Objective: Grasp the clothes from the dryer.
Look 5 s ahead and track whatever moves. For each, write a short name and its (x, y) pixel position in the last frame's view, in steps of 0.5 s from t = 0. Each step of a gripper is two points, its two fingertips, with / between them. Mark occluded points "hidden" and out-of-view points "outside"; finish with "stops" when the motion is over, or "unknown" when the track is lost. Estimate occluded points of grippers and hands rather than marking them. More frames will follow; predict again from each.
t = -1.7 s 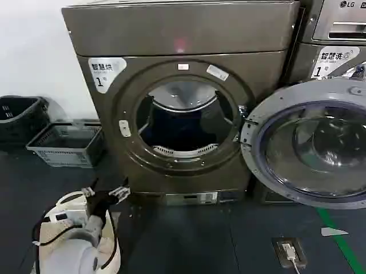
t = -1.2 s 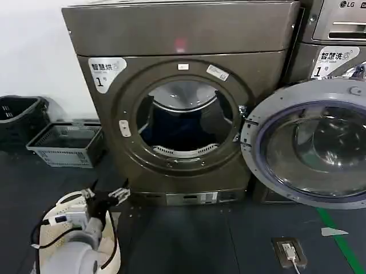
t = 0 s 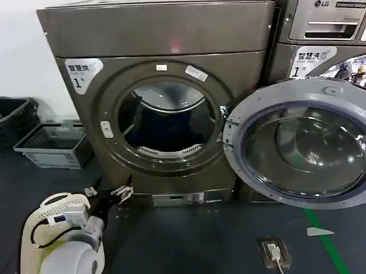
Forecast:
dark navy garment: (162, 129) (157, 129) (152, 130) (148, 131) (145, 132) (142, 136) (139, 140) (136, 146) (132, 155) (129, 163) (125, 174)

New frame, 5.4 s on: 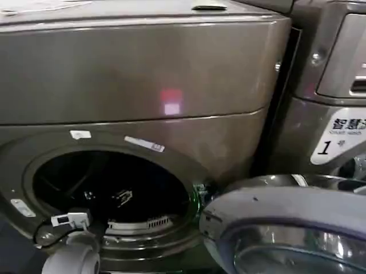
black two-finger gripper: (102, 180)/(130, 180) (102, 175)/(129, 175) (105, 168)/(129, 167) (111, 157)/(133, 158) (117, 154)/(137, 156) (114, 160)/(135, 164) (110, 173)/(131, 181) (109, 179)/(130, 188) (109, 183)/(130, 192) (110, 187)/(130, 194) (113, 188)/(129, 194)

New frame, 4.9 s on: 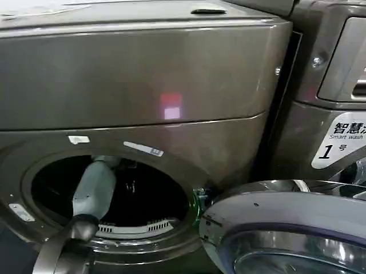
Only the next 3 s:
dark navy garment: (121, 192) (122, 191) (122, 191) (122, 191) (127, 185) (129, 182) (130, 180)
black two-finger gripper: (113, 189)/(129, 195) (115, 186)/(128, 190) (118, 183)/(126, 186) (120, 180)/(124, 182) (125, 166)/(129, 167) (127, 157)/(131, 157) (128, 152)/(132, 152)

